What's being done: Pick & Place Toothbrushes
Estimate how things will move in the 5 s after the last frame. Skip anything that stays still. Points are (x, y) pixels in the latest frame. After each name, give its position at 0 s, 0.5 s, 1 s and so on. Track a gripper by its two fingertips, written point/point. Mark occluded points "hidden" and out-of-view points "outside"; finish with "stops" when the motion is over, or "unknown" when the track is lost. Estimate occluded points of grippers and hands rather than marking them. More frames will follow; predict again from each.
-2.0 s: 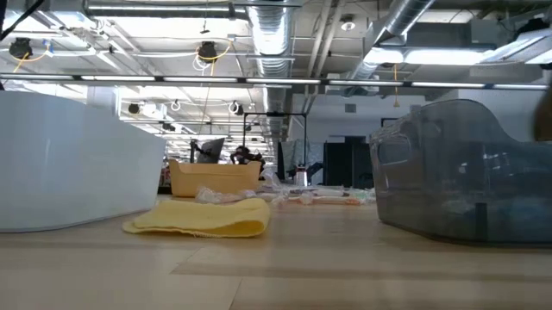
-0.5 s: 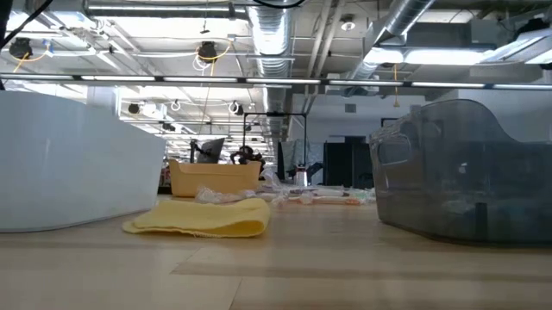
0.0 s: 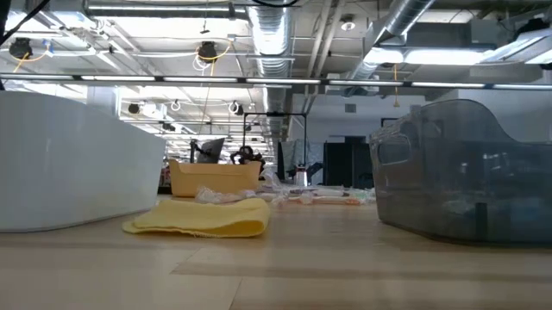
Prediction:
clear plastic wrapper: hidden hidden hidden hidden (479, 56) (472, 88) (472, 128) (478, 157) (476, 166) stops
robot's left gripper: outside outside outside outside outside outside outside outside outside outside (264, 6)/outside
robot's right gripper: outside outside outside outside (483, 71)/(479, 73) (507, 135)/(502, 136) (480, 158)/(476, 158) (484, 170)/(469, 169) (499, 167)/(460, 165) (409, 76)/(383, 84) (307, 48)/(310, 51)

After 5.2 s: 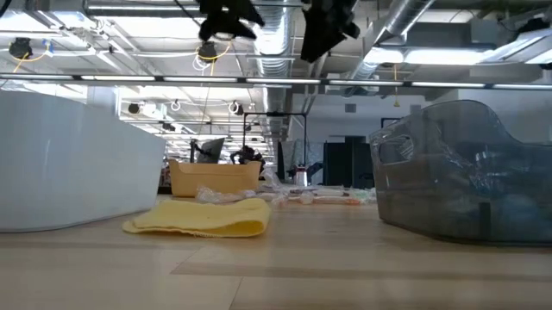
robot's left gripper: (256, 40)/(263, 29) (229, 103)/(237, 95) (222, 113)/(231, 105) (222, 113)/(230, 105) (223, 112)/(230, 104) (219, 115)/(226, 106) stops
robot's right gripper: (303, 60)/(310, 62) (306, 74)/(315, 80) (335, 98)/(344, 101) (372, 112)/(381, 113) (380, 149)/(385, 150) (404, 182)/(401, 182) (400, 187)/(397, 186) (389, 190)/(385, 189) (388, 189)/(384, 188) (389, 190)/(380, 188) (405, 200)/(396, 198)

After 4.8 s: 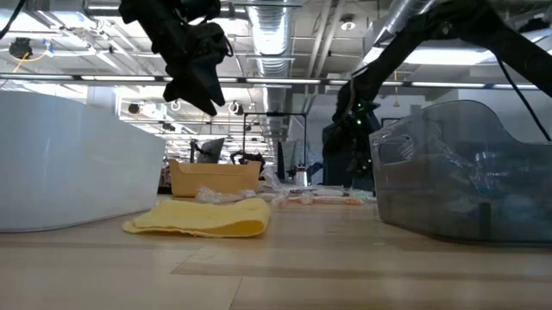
wrapped white toothbrush: (369, 195) (369, 195) (371, 195) (371, 195) (371, 195) (371, 195) (371, 194) (363, 174) (340, 147) (282, 143) (238, 142)
robot's left gripper: (216, 115)/(223, 106) (216, 115)/(223, 106) (216, 115)/(223, 106) (217, 114)/(224, 105) (217, 114)/(224, 105) (217, 114)/(224, 105) (218, 114)/(225, 104) (218, 104)/(225, 95) (207, 79)/(216, 70) stops
robot's right gripper: (410, 197)/(400, 196) (402, 202)/(395, 201) (398, 192)/(393, 191) (385, 193)/(376, 189) (389, 195)/(379, 192) (398, 203)/(387, 200) (402, 202)/(400, 201) (407, 186)/(407, 186) (310, 131)/(311, 131) (246, 112)/(247, 113) (232, 142)/(233, 142)

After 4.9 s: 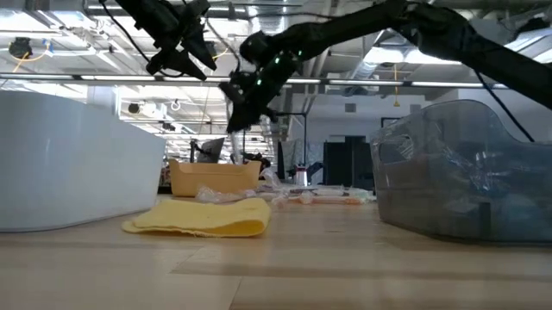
wrapped white toothbrush: (235, 140) (249, 147) (260, 149) hidden hidden hidden hidden hidden hidden hidden hidden
yellow plastic bin: (215, 179) (225, 179) (249, 180) stops
wrapped orange toothbrush: (323, 200) (325, 200) (332, 201) (334, 201) (337, 201) stops
wrapped pink toothbrush: (228, 197) (228, 197) (212, 197) stops
robot's right gripper: (229, 133)/(230, 133) (249, 157)/(249, 158) (266, 162)/(266, 163) (262, 162)/(267, 163) (248, 158)/(258, 159) (248, 133)/(256, 136) (307, 128)/(311, 129) (368, 152)/(372, 151) (442, 155)/(448, 154) (478, 175)/(495, 172) (476, 198)/(503, 193)

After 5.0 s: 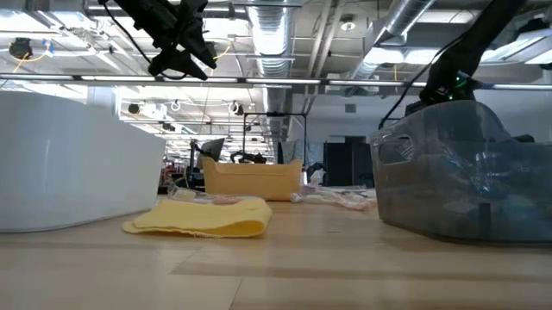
wrapped green toothbrush: hidden hidden hidden hidden hidden (350, 116) (293, 113) (257, 127) (250, 149) (249, 150) (245, 168)
robot's right gripper: (476, 198)/(503, 193) (474, 202)/(498, 199) (475, 209)/(492, 207) (478, 204)/(480, 204) (447, 182)/(447, 182) (345, 107)/(345, 107) (285, 111)/(285, 111) (259, 134)/(259, 134) (258, 154)/(257, 154) (256, 155)/(255, 155) (260, 174)/(259, 174)

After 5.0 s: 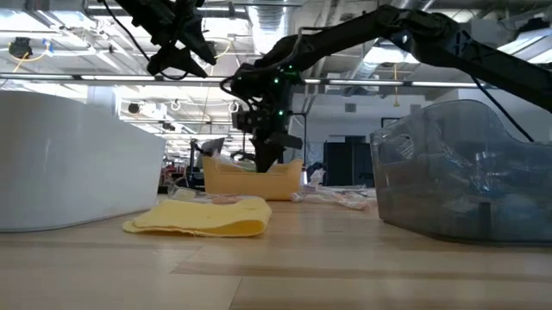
wrapped green toothbrush: (245, 168) (247, 177) stops
robot's left gripper: (207, 77)/(215, 66) (208, 77)/(215, 66) (208, 77)/(215, 66) (208, 77)/(215, 65) (212, 70)/(220, 58) (215, 64)/(223, 50) (219, 67)/(228, 53) (235, 90)/(247, 75) (247, 94)/(254, 88) (229, 120)/(236, 116) (228, 146)/(236, 144)
robot's right gripper: (260, 174)/(259, 174) (259, 170)/(258, 167) (255, 170)/(253, 164) (249, 131)/(251, 127) (276, 107)/(279, 106) (298, 89)/(301, 90) (299, 67)/(302, 69) outside outside outside outside

